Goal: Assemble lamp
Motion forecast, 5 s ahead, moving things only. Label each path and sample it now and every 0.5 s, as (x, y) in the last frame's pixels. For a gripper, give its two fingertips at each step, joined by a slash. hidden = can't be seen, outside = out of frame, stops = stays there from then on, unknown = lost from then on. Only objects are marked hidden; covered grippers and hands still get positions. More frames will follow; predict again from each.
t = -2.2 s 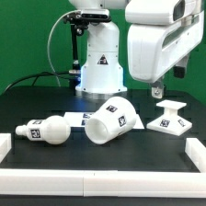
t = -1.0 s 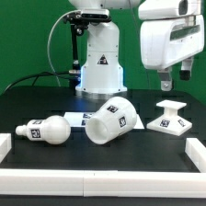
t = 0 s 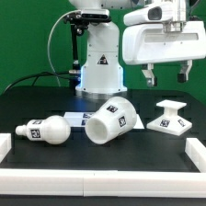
white lamp base: (170, 119) (170, 119) (170, 119) (170, 119) (170, 119) (170, 119) (169, 119) (170, 108) (170, 104) (169, 108) (165, 112)
gripper: (156, 85)/(181, 82) (161, 88)/(192, 86) (163, 93)/(195, 91) (155, 94)/(186, 95) (155, 99)/(185, 101) (157, 107)/(185, 110) (161, 107)/(183, 109) (158, 91)/(182, 92) (158, 88)/(183, 88) (153, 94)/(184, 91) (152, 96)/(182, 93)

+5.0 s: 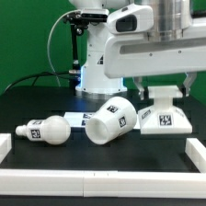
white lamp base: (165, 112) (163, 129) (166, 140) (176, 159) (182, 164) stops
gripper: (152, 96)/(182, 93) (148, 113)/(180, 111) (148, 129)/(180, 127) (163, 149)/(195, 147) (166, 150)/(202, 148) (155, 125)/(197, 123) (145, 111)/(189, 111) (106, 96)/(144, 91) (106, 99)/(139, 89) (49, 108)/(70, 97) (43, 113)/(63, 102)

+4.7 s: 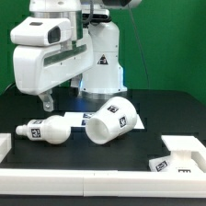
white light bulb: (46, 130) (46, 130) (46, 130) (47, 129) (38, 124) (38, 126) (38, 125) (41, 125) stops
gripper: (52, 108)/(71, 96) (28, 119)/(46, 109) (26, 136)/(45, 122) (30, 133)/(41, 125) (17, 121)/(35, 117) (30, 122)/(48, 121) (32, 122)/(48, 121) (25, 123)/(55, 122) (27, 119)/(59, 118) (30, 119)/(62, 119) (24, 120)/(58, 120)

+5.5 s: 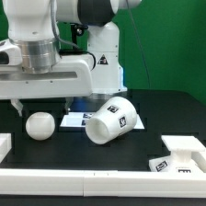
white light bulb: (41, 125) (43, 124) (45, 124) (43, 122) (46, 121) (50, 121) (49, 121) (46, 121) (48, 121) (56, 108) (69, 101)
white lamp shade: (111, 120) (111, 120) (111, 120) (111, 120) (111, 120) (111, 120) (111, 120) (114, 119) (120, 120) (122, 120) (119, 120)
gripper: (26, 115)/(61, 113) (22, 123)/(56, 120) (26, 117)/(59, 113) (21, 118)/(55, 116) (23, 119)/(57, 117) (25, 118)/(59, 118) (31, 115)/(64, 117) (31, 119)/(63, 121) (35, 121)/(60, 123) (38, 108)/(66, 109) (50, 99)/(80, 100)

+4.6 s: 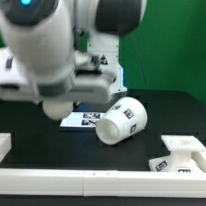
white light bulb: (58, 105) (71, 99) (94, 89) (121, 84) (146, 85) (171, 86) (182, 99) (183, 107) (184, 112) (184, 114) (184, 115)
white lamp shade: (122, 120) (118, 120) (120, 120) (121, 120) (119, 120) (117, 119) (120, 120) stops
gripper: (42, 106)/(71, 107) (49, 101)/(80, 101) (95, 73)/(129, 72) (91, 78)/(125, 78) (146, 76)/(182, 75) (153, 78)/(189, 76) (165, 92)/(201, 89) (167, 99)/(203, 96) (167, 107)/(202, 104) (164, 107)/outside (168, 106)/outside

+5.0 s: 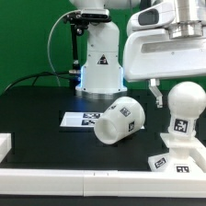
gripper: (168, 106)/outside (164, 106)/outside (169, 109)/(204, 106) (173, 107)/outside (183, 107)/outside (157, 105)/(201, 106) (156, 107)/(201, 107) (165, 108)/(201, 107) (169, 106)/(204, 109) (186, 106)/(204, 111) (171, 104)/outside

